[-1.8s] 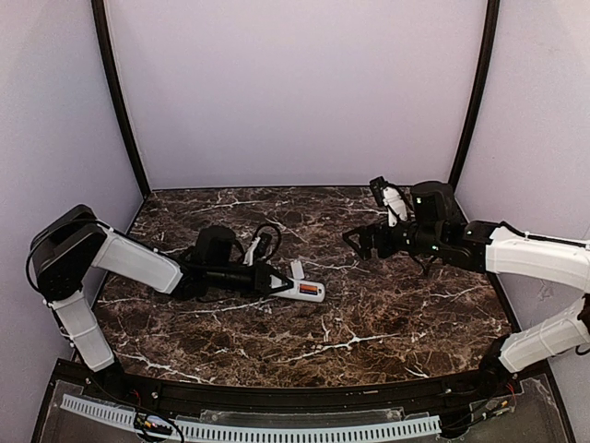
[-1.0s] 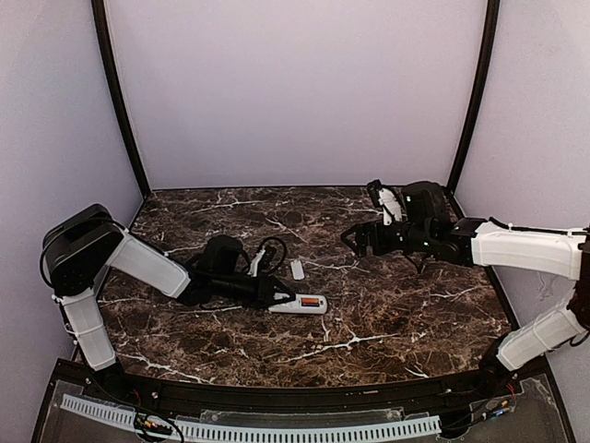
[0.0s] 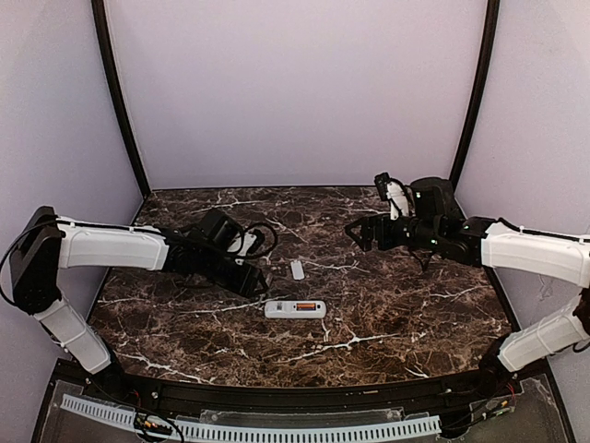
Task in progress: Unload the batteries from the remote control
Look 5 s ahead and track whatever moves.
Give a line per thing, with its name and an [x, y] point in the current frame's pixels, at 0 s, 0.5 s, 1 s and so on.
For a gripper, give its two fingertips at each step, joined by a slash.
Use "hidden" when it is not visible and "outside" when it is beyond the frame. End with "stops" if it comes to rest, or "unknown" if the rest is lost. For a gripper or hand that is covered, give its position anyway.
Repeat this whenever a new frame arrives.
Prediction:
clear-handled screwdriver: [265, 288] [265, 288] [265, 288] [267, 288] [270, 283] [279, 254] [284, 247] [289, 256] [288, 266] [290, 268] [291, 270]
robot's left gripper: [250, 283]/[266, 290] [252, 289]/[265, 295] [257, 292]/[267, 296] [261, 294]/[266, 297] [265, 289]/[268, 290] [275, 259]/[277, 261] [278, 252]/[280, 255] [283, 261]/[284, 263] [286, 267]/[287, 269] [288, 270]/[289, 272] [288, 272]/[289, 274]
robot's right gripper: [347, 228]/[376, 222] [347, 228]/[376, 223] [345, 234]/[374, 229] [339, 233]/[367, 228] [343, 232]/[372, 227] [336, 216]/[359, 213] [332, 226]/[348, 226] [316, 233]/[327, 240] [298, 250]/[310, 259] [289, 257]/[300, 265] [288, 265]/[295, 271]

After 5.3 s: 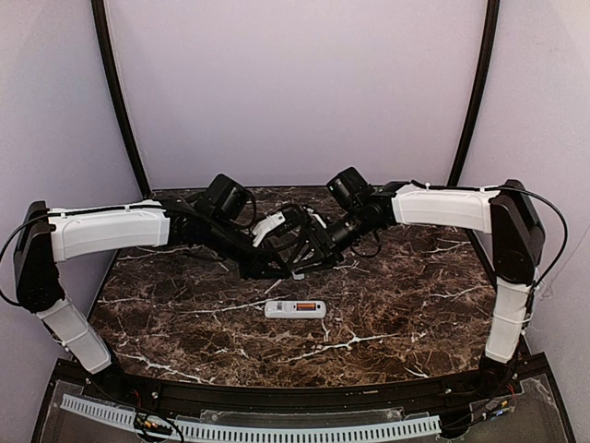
white remote control: [295, 309] [295, 309] [295, 309] [295, 309] [295, 309] [295, 309] [295, 309] [295, 309] [302, 308] [324, 316] [340, 323]
clear-handled screwdriver: [291, 270] [291, 270] [292, 271] [299, 274] [310, 276] [342, 273] [354, 273] [356, 273] [357, 271] [366, 267] [372, 263]
orange battery: [306, 305] [306, 305] [306, 305] [306, 305] [306, 305] [306, 305] [306, 305] [306, 305] [312, 302] [334, 310] [350, 317]
robot's left gripper: [288, 273]/[289, 275] [288, 273]/[289, 276] [288, 274]/[289, 277] [286, 272]/[289, 279] [269, 253]/[281, 282] [266, 265]/[279, 297] [277, 280]/[286, 311] [279, 295]/[285, 322] [289, 301]/[291, 316] [319, 312]/[323, 328] [325, 310]/[336, 343]
robot's right gripper: [288, 267]/[295, 272] [289, 269]/[293, 272] [291, 271]/[292, 272] [292, 273]/[294, 274] [313, 271]/[315, 271] [347, 269]/[349, 269] [355, 272]/[357, 272] [356, 271]/[358, 271] [357, 269]/[359, 269] [371, 261]/[373, 261] [371, 260]/[374, 260]

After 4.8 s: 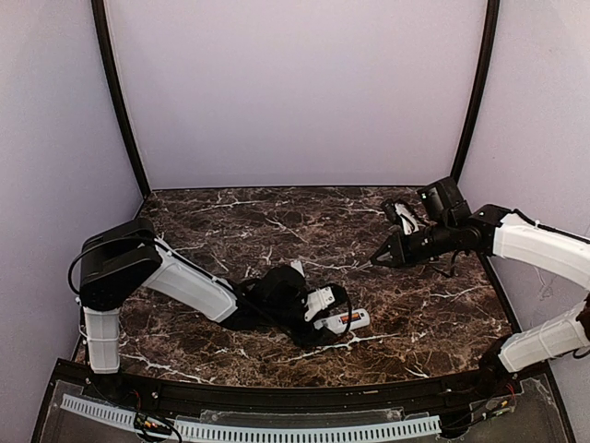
white remote control: [340, 323] [339, 323] [339, 323] [339, 323] [340, 323] [338, 322] [323, 301] [305, 273] [288, 255] [278, 238] [281, 242]
clear-handled screwdriver: [372, 263] [371, 263] [370, 262] [369, 263] [369, 263] [367, 257] [364, 232] [360, 206] [361, 214] [362, 207] [353, 206]
orange battery: [350, 317] [350, 317] [350, 317] [350, 317] [351, 317] [349, 317] [334, 294] [316, 265] [297, 247] [287, 230] [290, 234]
robot's left gripper: [328, 314]/[336, 338] [317, 306]/[329, 341] [320, 300]/[331, 335] [330, 306]/[338, 338] [335, 313]/[339, 333] [336, 314]/[339, 332] [316, 293]/[322, 311] [297, 265]/[304, 285] [279, 248]/[286, 267] [266, 230]/[276, 249] [269, 234]/[279, 253]
robot's right gripper: [373, 260]/[376, 260] [371, 260]/[374, 260] [370, 259]/[373, 260] [370, 259]/[373, 260] [370, 260]/[373, 260] [368, 257]/[371, 258] [363, 230]/[366, 230] [361, 203]/[363, 203] [362, 211]/[365, 211] [363, 206]/[366, 205] [354, 203]/[356, 202]

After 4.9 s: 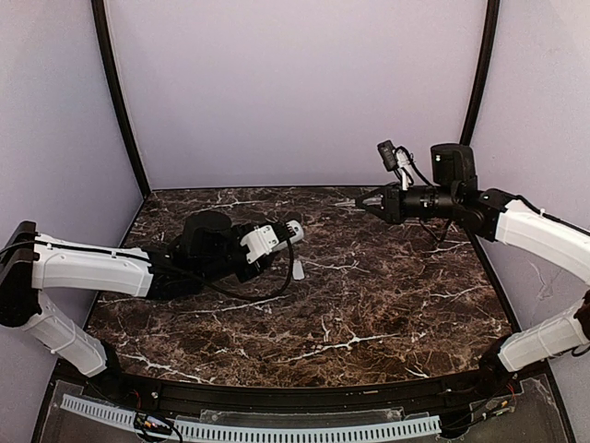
white remote control: [278, 240] [289, 247] stops
clear-handled screwdriver: [356, 203] [345, 218] [338, 222] [335, 229] [332, 231] [329, 232] stops
orange battery: [288, 232] [298, 241] stops
robot's left gripper: [267, 232]/[277, 251] [277, 239]/[285, 259] stops
robot's right gripper: [357, 201]/[359, 201] [345, 216]/[347, 215] [340, 221]/[343, 220] [334, 229]/[336, 229] [330, 230]/[332, 230] stops

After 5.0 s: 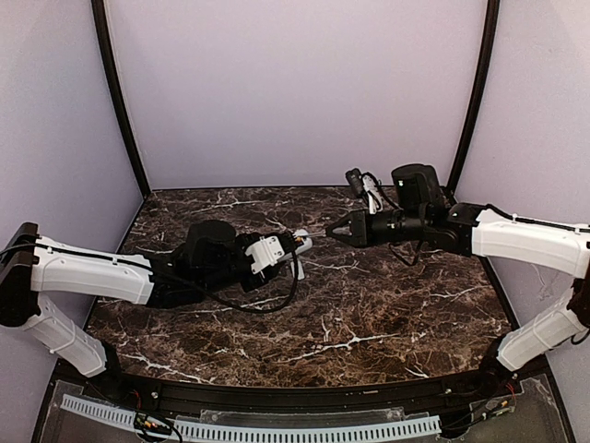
white remote control: [287, 248] [286, 250] [285, 252] [284, 254] [285, 257] [289, 266] [289, 266] [289, 266] [290, 266] [290, 265] [281, 263]
clear-handled screwdriver: [327, 233] [326, 235] [325, 237] [325, 239] [325, 241] [322, 246] [322, 246] [323, 247] [326, 246] [332, 244] [342, 231]
orange battery: [296, 240] [295, 242] [294, 244] [294, 247] [295, 252] [312, 337] [316, 355] [314, 364] stops
robot's left gripper: [275, 241]/[284, 261] [273, 244]/[282, 264] [273, 245]/[282, 266] [274, 248]/[282, 268] [274, 251]/[282, 272] [279, 259]/[286, 279] [279, 258]/[286, 279] [280, 259]/[286, 280] [280, 259]/[287, 280] [281, 257]/[287, 278] [270, 253]/[277, 274]
robot's right gripper: [326, 232]/[329, 232] [325, 236]/[328, 236] [325, 236]/[327, 236] [325, 238]/[327, 238] [325, 240]/[327, 240] [315, 246]/[317, 246] [316, 246]/[317, 246] [319, 249]/[321, 249] [324, 246]/[326, 245] [334, 242]/[336, 241] [344, 228]/[346, 227]

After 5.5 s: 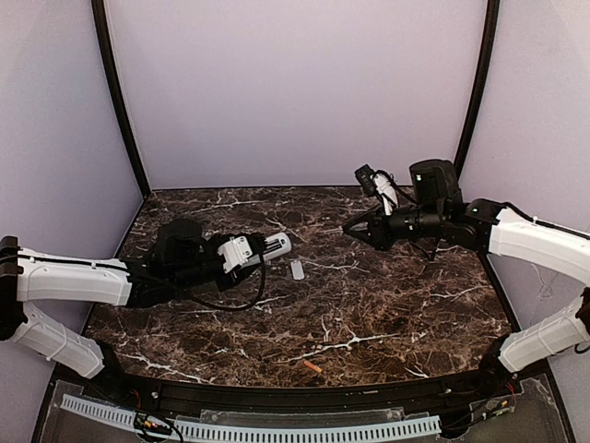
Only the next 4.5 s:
white remote control: [263, 251] [270, 260] [271, 264] [270, 265] [267, 265] [264, 269] [263, 272] [262, 274] [261, 277] [261, 280]
clear-handled screwdriver: [344, 229] [340, 236] [336, 242] [334, 245] [326, 250] [310, 256] [296, 256] [290, 259] [289, 261] [287, 265]
robot's left gripper: [253, 243]/[261, 263] [261, 253]/[268, 273] [264, 257]/[269, 278] [261, 256]/[266, 278] [259, 256]/[263, 278] [258, 260]/[261, 282] [256, 263]/[258, 285] [255, 263]/[257, 285] [256, 265]/[257, 287] [256, 269]/[256, 291]
robot's right gripper: [345, 228]/[347, 226] [340, 234]/[342, 232] [336, 239]/[338, 237] [335, 242]/[336, 240] [328, 250]/[329, 248] [311, 255]/[312, 253] [295, 256]/[297, 254] [290, 258]/[291, 256] [290, 259]/[291, 257] [287, 265]/[289, 263]

